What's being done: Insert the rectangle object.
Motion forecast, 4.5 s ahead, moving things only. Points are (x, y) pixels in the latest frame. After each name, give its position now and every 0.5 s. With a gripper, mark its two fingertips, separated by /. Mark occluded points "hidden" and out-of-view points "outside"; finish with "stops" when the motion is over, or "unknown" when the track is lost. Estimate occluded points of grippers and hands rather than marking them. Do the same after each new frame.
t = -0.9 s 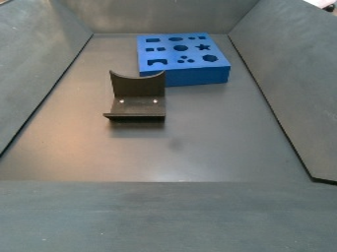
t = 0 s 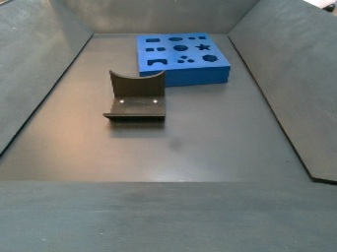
light blue rectangular block: hidden hidden hidden (153, 3) (147, 13) (152, 22) (154, 22) (155, 21) (153, 22) (151, 37)
robot gripper: outside outside outside outside (136, 11)/(155, 11) (143, 19)/(161, 19) (146, 19)/(163, 19) (146, 18)/(164, 18) (144, 19)/(162, 19) (143, 35)/(160, 35)

